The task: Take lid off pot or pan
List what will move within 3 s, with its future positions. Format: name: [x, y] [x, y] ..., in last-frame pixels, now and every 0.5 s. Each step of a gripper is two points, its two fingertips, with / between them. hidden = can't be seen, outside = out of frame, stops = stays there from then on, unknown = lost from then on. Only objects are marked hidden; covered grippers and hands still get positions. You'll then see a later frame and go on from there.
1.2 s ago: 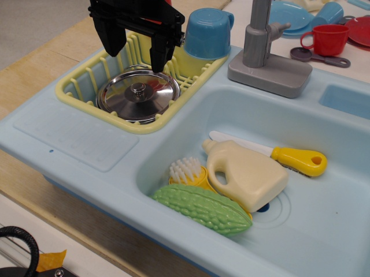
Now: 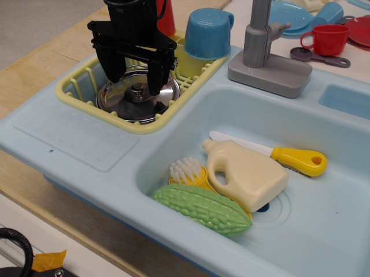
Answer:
steel pot lid: [138, 96] [137, 96] [131, 95] [115, 93] [99, 92] [76, 122] [62, 141]
blue plastic mug: [208, 33] [208, 33] [211, 34] [218, 37] [225, 39] [229, 21] [232, 11]
black robot gripper: [114, 82]/[154, 95] [124, 91]/[147, 98] [123, 97]/[136, 99] [106, 96]/[122, 98] [90, 96]/[108, 96] [61, 120]/[89, 121] [43, 134]/[79, 136]

